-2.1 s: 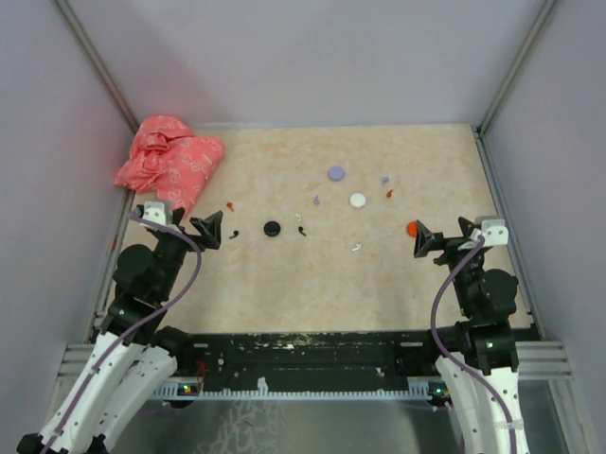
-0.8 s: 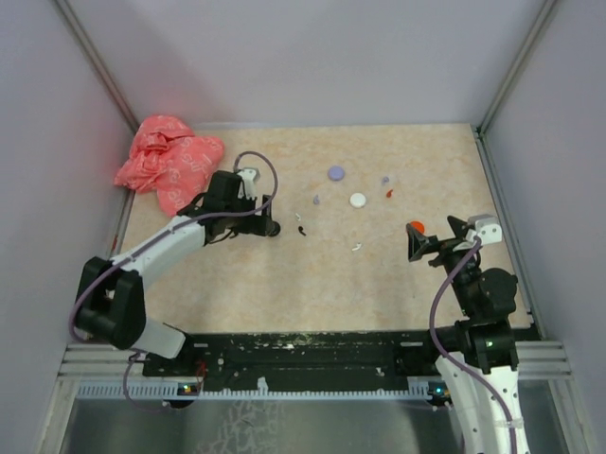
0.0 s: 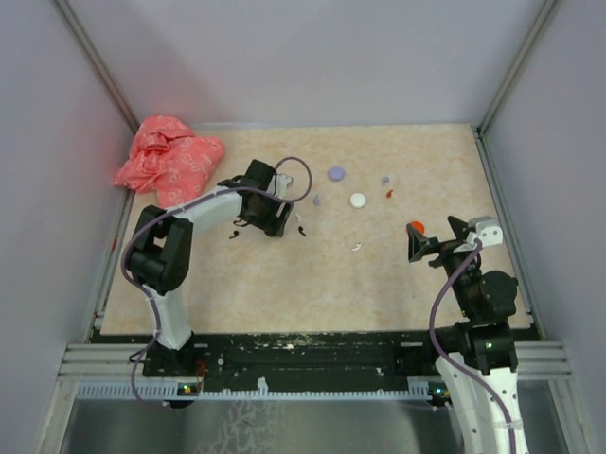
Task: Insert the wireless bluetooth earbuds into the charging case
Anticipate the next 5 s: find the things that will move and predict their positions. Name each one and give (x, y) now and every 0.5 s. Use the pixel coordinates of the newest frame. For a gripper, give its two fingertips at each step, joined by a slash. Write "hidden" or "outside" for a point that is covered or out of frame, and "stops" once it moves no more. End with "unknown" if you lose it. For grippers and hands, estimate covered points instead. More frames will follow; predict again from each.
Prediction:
black round charging case: hidden hidden hidden hidden hidden hidden hidden (315, 224) (296, 221) (289, 222) (288, 224)
robot's left gripper: (263, 226)/(282, 235) (266, 228)/(281, 237) (266, 228)/(279, 236) (271, 227)/(284, 235) (289, 221)/(299, 235) (302, 224)/(308, 242) (304, 226)/(310, 244) (281, 209)/(298, 234) (267, 212)/(277, 224) (281, 215)/(283, 223) (283, 220)/(284, 224)
robot's right gripper: (409, 223)/(448, 215) (409, 223)/(448, 215) (403, 221)/(441, 213) (379, 218)/(407, 213) (342, 220)/(358, 218) (310, 233)/(322, 232) (305, 232)/(309, 232) (300, 221)/(303, 221) (299, 220)/(300, 219) (292, 222)/(292, 221) (290, 222)/(290, 221)

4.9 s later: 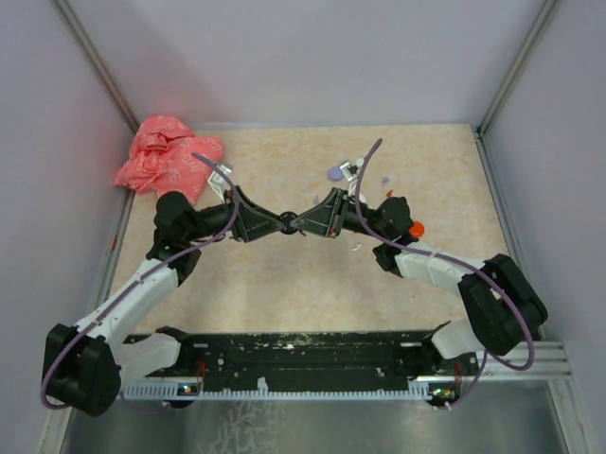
black round charging case: (288, 223) (287, 226) (280, 216) (271, 205) (274, 208) (278, 212) (278, 216) (279, 220) (282, 225) (285, 230) (284, 233)
robot's left gripper: (283, 220)/(284, 224) (283, 223)/(284, 225) (274, 214)/(276, 215) (263, 203)/(265, 201) (269, 208)/(271, 204) (273, 215)/(274, 210) (274, 217)/(276, 212) (261, 212)/(270, 205) (264, 207)/(278, 225) (277, 216)/(284, 240) (279, 215)/(284, 235)
robot's right gripper: (290, 222)/(290, 221) (288, 224)/(289, 221) (304, 232)/(313, 211) (296, 235)/(309, 206) (282, 232)/(291, 208) (277, 220)/(284, 204) (277, 217)/(280, 210) (279, 225)/(282, 218) (291, 221)/(294, 214) (287, 236)/(289, 228) (284, 241)/(284, 233)

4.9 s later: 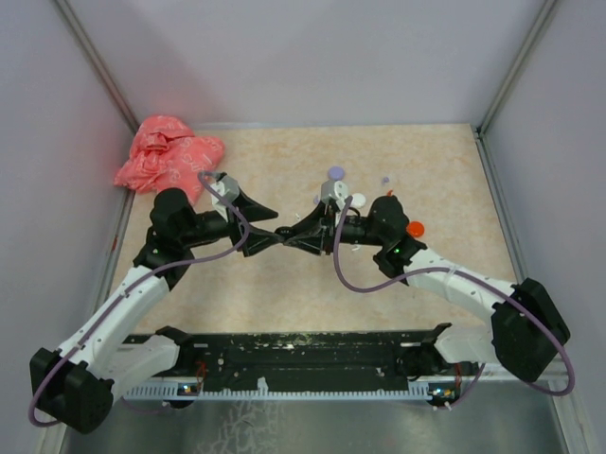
black round charging case: (283, 234) (285, 232) (286, 233) (291, 232) (306, 233) (311, 233) (314, 234) (315, 235) (315, 235) (315, 235) (315, 224)
black earbud: hidden hidden hidden hidden hidden hidden (234, 234) (234, 234) (234, 234) (238, 235) (253, 220)
robot's left gripper: (279, 216)/(284, 238) (278, 214)/(284, 231) (275, 208)/(282, 223) (268, 207)/(280, 222) (242, 221)/(263, 225) (229, 228)/(253, 230) (228, 228)/(243, 230) (229, 228)/(241, 229) (232, 233)/(240, 234) (238, 234)/(241, 235) (255, 214)/(258, 213)
robot's right gripper: (284, 240)/(285, 232) (284, 240)/(285, 233) (285, 242)/(285, 235) (288, 241)/(289, 234) (304, 241)/(307, 234) (311, 243)/(314, 236) (313, 243)/(317, 236) (313, 242)/(316, 236) (313, 242)/(316, 236) (313, 242)/(316, 236) (313, 237)/(317, 230)

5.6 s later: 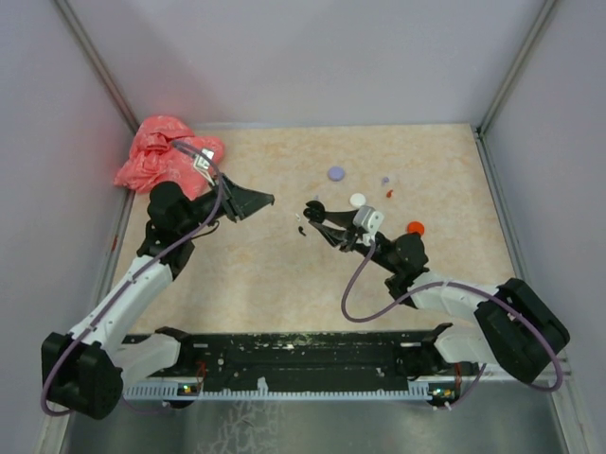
black round charging case: (314, 211) (311, 210) (307, 209) stops
robot's left gripper: (272, 197)/(273, 197) (288, 203)/(288, 204) (296, 206)/(297, 206) (297, 206)/(297, 206) (296, 206)/(297, 206) (296, 208)/(297, 208) (293, 209)/(296, 211) (289, 206)/(295, 209) (279, 203)/(292, 211) (283, 206)/(295, 216) (278, 203)/(292, 212)
robot's right gripper: (311, 218)/(315, 211) (306, 211)/(310, 203) (300, 214)/(305, 207) stops

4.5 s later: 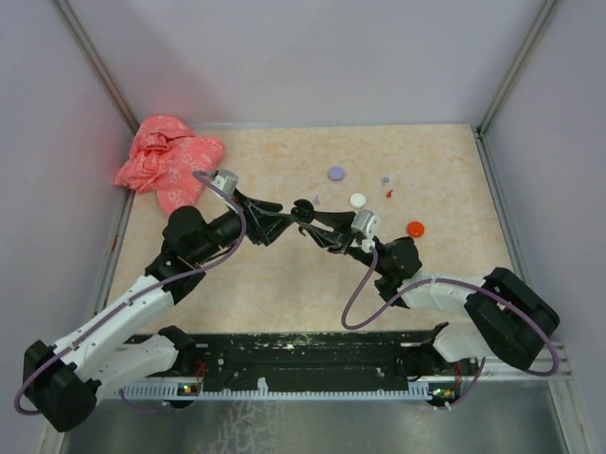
black round charging case: (302, 211) (306, 208) (330, 217) (335, 223) (339, 225) (343, 225) (344, 226) (344, 226) (344, 227) (344, 229) (340, 222)
robot's left gripper: (282, 205)/(295, 215) (278, 203)/(291, 212) (268, 208)/(294, 215) (244, 209)/(276, 212) (264, 217)/(291, 221) (286, 220)/(303, 224) (295, 228)/(303, 230) (297, 228)/(302, 229) (298, 229)/(303, 231) (297, 231)/(300, 232) (294, 204)/(298, 206)
robot's right gripper: (298, 218)/(302, 210) (302, 215)/(306, 208) (326, 223)/(331, 217) (332, 230)/(337, 224) (337, 232)/(342, 226) (340, 233)/(346, 227) (340, 232)/(346, 227) (341, 232)/(346, 227) (340, 233)/(345, 227) (341, 234)/(346, 229) (336, 227)/(342, 222)

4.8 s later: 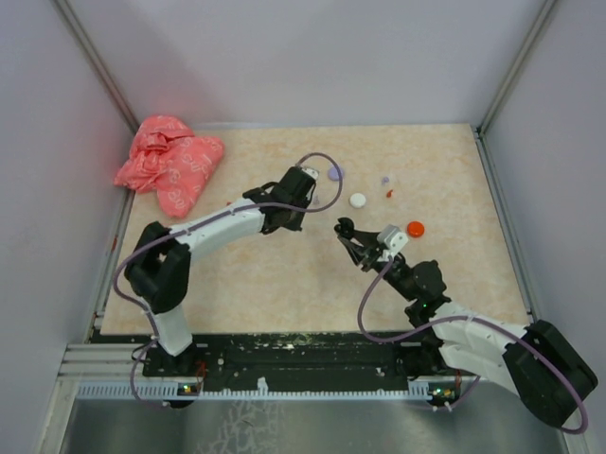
black round charging case: (344, 228) (335, 216) (328, 210) (322, 209) (319, 209) (319, 209) (319, 210) (318, 211) (319, 209) stops
robot's left gripper: (293, 221)/(296, 223) (301, 199)/(304, 201) (323, 212)/(325, 215) (324, 207)/(326, 211) (319, 204)/(322, 207) (320, 206)/(323, 209) (322, 207)/(324, 211) (323, 211)/(325, 214) (324, 215)/(326, 218) (317, 214)/(319, 217) (317, 205)/(318, 208)
robot's right gripper: (340, 233)/(346, 228) (331, 222)/(336, 216) (321, 218)/(326, 211) (315, 217)/(320, 210) (314, 217)/(319, 210) (315, 216)/(320, 209) (315, 217)/(320, 210) (314, 217)/(319, 210) (315, 216)/(320, 210) (316, 214)/(321, 208) (315, 211)/(321, 205)

